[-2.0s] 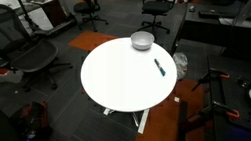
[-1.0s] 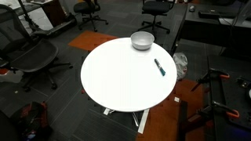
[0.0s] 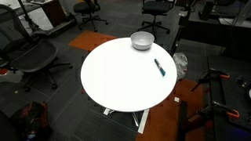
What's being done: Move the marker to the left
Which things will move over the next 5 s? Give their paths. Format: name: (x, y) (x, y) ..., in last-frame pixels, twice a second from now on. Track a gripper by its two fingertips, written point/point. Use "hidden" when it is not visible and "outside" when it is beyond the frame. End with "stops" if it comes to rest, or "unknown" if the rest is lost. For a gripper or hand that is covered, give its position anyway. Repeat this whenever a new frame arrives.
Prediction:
gripper: (202, 20)/(182, 25) (202, 36)/(182, 39) (195, 39)/(175, 41) (184, 45)/(167, 46) (177, 48)/(161, 49) (172, 52)/(157, 54) (169, 58)/(155, 60) (167, 62)/(153, 64) (164, 61)/(151, 64) (161, 64)/(152, 66) (156, 64)/(154, 64)

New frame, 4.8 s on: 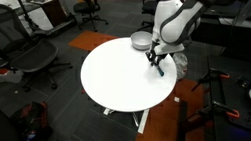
teal marker: (158, 68) (156, 69) (150, 70) (141, 66) (132, 71) (123, 77) (118, 81) (116, 83) (114, 85) stops
gripper: (158, 64)/(153, 65) (155, 64)/(152, 65) (148, 65)/(145, 65) (138, 60)/(135, 61) (125, 63)/(122, 64) (118, 70)/(115, 71) (115, 74)/(112, 75) (114, 76)/(111, 77) (112, 77)/(108, 78) (114, 74)/(102, 77) (117, 67)/(102, 71)

